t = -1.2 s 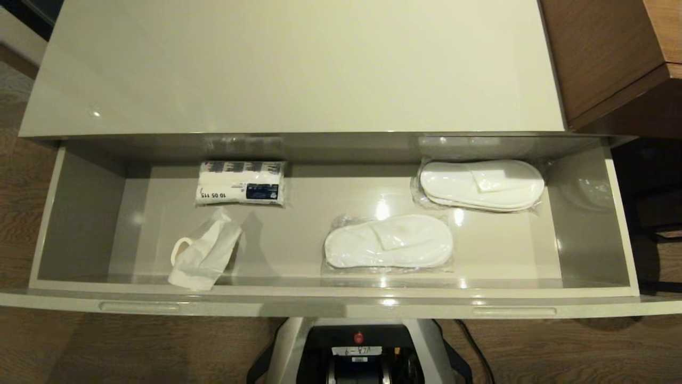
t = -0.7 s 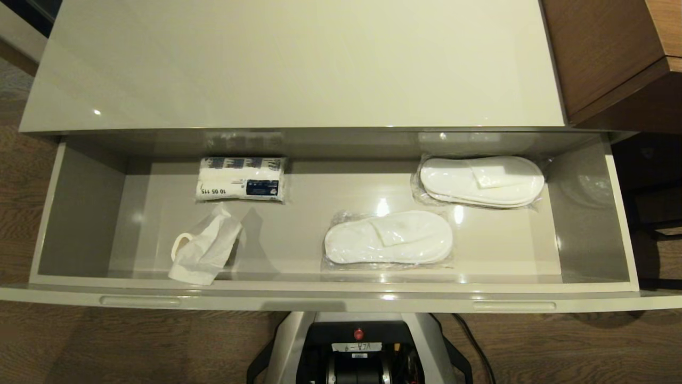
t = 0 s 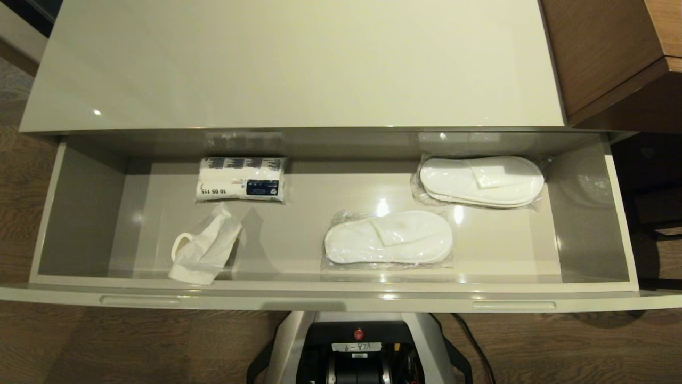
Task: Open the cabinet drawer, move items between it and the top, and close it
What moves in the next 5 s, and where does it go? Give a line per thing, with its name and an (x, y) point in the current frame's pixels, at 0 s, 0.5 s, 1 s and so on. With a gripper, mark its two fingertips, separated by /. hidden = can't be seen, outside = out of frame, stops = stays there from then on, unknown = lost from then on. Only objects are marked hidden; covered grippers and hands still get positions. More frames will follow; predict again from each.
glossy cream cabinet drawer: (335, 223) (335, 223) (335, 223) (335, 223) (335, 223) (335, 223) (335, 223) (335, 221) (335, 197) (335, 173) (335, 152)
left gripper: outside outside (128, 345)/(130, 351) (142, 327)/(144, 333) (156, 313)/(158, 320) (157, 314)/(159, 321) (158, 319)/(160, 325) (159, 323)/(161, 328) (165, 286)/(168, 291) (160, 243)/(163, 249) (150, 207)/(153, 212)
right gripper: outside outside (643, 316)/(640, 321) (613, 307)/(611, 313) (585, 303)/(583, 309) (597, 311)/(595, 318) (594, 325)/(592, 331) (578, 334)/(577, 341) (531, 260)/(529, 265) (543, 217)/(540, 222) (567, 187)/(564, 192)

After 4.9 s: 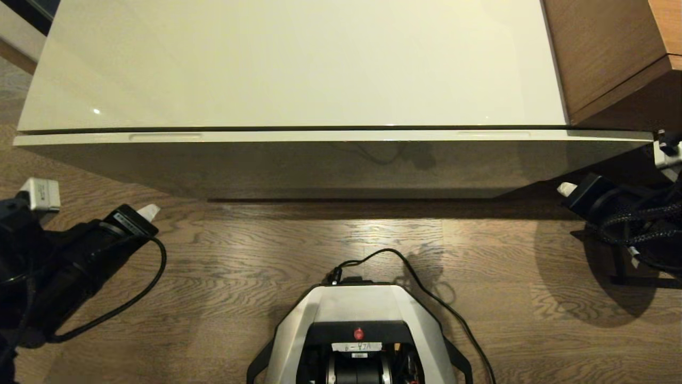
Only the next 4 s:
left gripper: (155, 206)/(158, 211) (104, 240)/(107, 245) (19, 321)/(23, 327) outside outside outside outside outside outside
right gripper: (562, 185)/(558, 190) (590, 197)/(588, 203) outside outside outside outside outside outside outside

